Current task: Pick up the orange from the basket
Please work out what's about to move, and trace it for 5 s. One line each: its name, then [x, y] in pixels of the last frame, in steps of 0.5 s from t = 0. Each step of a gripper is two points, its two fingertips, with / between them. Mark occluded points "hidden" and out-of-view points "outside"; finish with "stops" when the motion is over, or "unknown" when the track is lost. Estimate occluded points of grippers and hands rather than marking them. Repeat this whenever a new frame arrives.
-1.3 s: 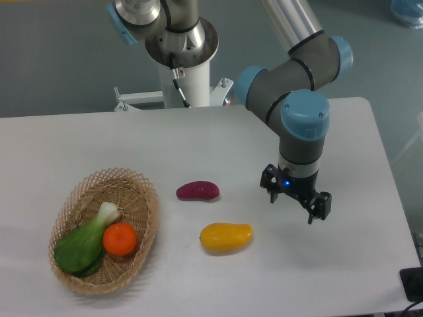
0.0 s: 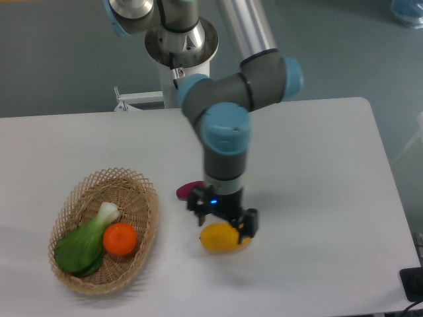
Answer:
orange: [120, 239] [120, 239] [120, 239] [120, 239] [120, 240] [118, 241] [137, 239] [187, 234] [244, 225] [279, 221] [297, 219]
robot gripper: [201, 225]/[240, 244] [151, 226]/[180, 251] [115, 222]/[138, 251] [114, 224]/[129, 255] [114, 229]/[124, 259] [113, 232]/[122, 259] [131, 229]/[144, 254] [177, 223]/[199, 247] [230, 218]/[260, 237] [263, 215]/[295, 233] [280, 213]/[313, 232]

